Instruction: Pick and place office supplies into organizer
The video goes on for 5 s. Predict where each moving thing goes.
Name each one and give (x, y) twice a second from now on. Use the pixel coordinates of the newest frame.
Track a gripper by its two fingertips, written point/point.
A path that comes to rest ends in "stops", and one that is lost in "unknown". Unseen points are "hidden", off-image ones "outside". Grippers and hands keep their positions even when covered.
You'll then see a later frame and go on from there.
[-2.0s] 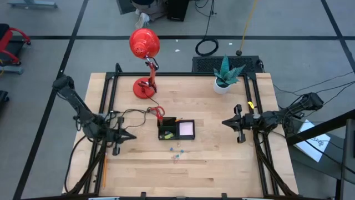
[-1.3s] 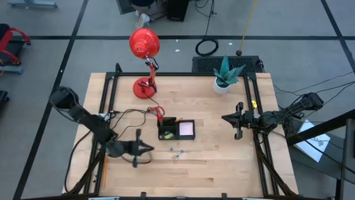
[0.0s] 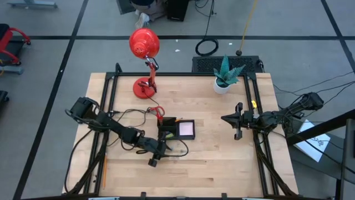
teal binder clip: (177, 156) (177, 156) (177, 156) (177, 156) (177, 156) (177, 156) (177, 156) (178, 156) (179, 156) hidden (190, 155)
robot's left gripper: (172, 149)/(170, 156) (176, 149)/(174, 155) (173, 150)/(171, 157) (175, 155)/(173, 161) (174, 157)/(172, 163) (174, 156)/(172, 162) (176, 155)/(174, 161) (177, 154)/(176, 160) (176, 154)/(175, 160) (176, 157)/(175, 159) (176, 159)/(176, 160)

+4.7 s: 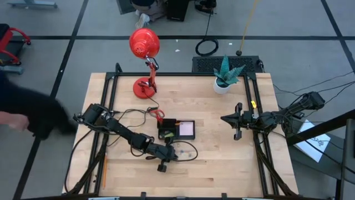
robot's left gripper: (176, 158)/(176, 159) (175, 160)/(175, 160) (177, 159)/(176, 161) (175, 162)/(173, 167) (180, 162)/(177, 169) (178, 158)/(174, 165) (174, 149)/(171, 157) (172, 160)/(166, 165) (175, 162)/(168, 165) (175, 158)/(169, 161) (178, 159)/(171, 161)

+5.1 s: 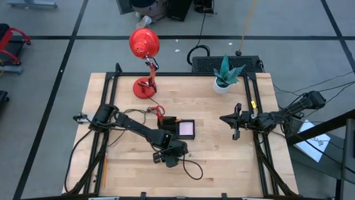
robot's left gripper: (178, 158)/(171, 160) (174, 158)/(172, 159) (174, 158)/(171, 159) (177, 137)/(176, 138) (171, 133)/(170, 135) (168, 131)/(168, 133) (169, 130)/(168, 136) (171, 133)/(169, 139) (172, 152)/(168, 156) (172, 149)/(172, 149) (172, 144)/(172, 144)

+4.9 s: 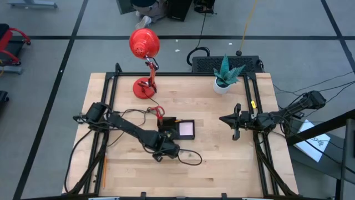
robot's left gripper: (173, 144)/(172, 145) (170, 145)/(170, 146) (166, 155)/(166, 155) (162, 163)/(162, 163) (167, 158)/(166, 160) (167, 159)/(164, 165) (168, 158)/(165, 163) (168, 157)/(166, 163) (167, 159)/(165, 163) (167, 161)/(166, 163) (171, 154)/(170, 155)

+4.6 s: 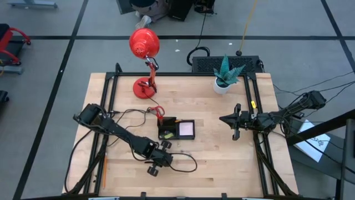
robot's left gripper: (167, 161)/(166, 163) (172, 149)/(171, 151) (168, 131)/(168, 133) (167, 132)/(167, 134) (167, 131)/(167, 137) (167, 129)/(166, 133) (151, 140)/(151, 140) (143, 135)/(143, 135) (135, 128)/(135, 128) (139, 127)/(139, 127) (140, 128)/(140, 129)
robot's right gripper: (219, 119)/(219, 119) (219, 119)/(219, 119) (219, 119)/(219, 119) (219, 119)/(219, 119) (219, 119)/(219, 119) (219, 119)/(219, 119) (219, 119)/(219, 119) (219, 119)/(219, 119) (219, 119)/(219, 119) (218, 125)/(218, 125) (199, 144)/(199, 144)

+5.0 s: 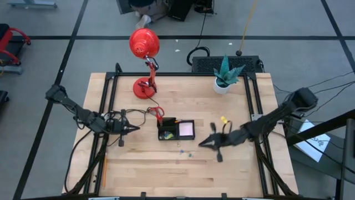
robot's right gripper: (199, 144)/(199, 144) (188, 163)/(189, 157) (185, 159)/(188, 152) (188, 159)/(191, 152) (189, 159)/(192, 152) (191, 157)/(193, 152) (190, 156)/(190, 155) (178, 155)/(178, 153) (167, 141)/(167, 139) (167, 136)/(167, 135) (167, 137)/(168, 134)

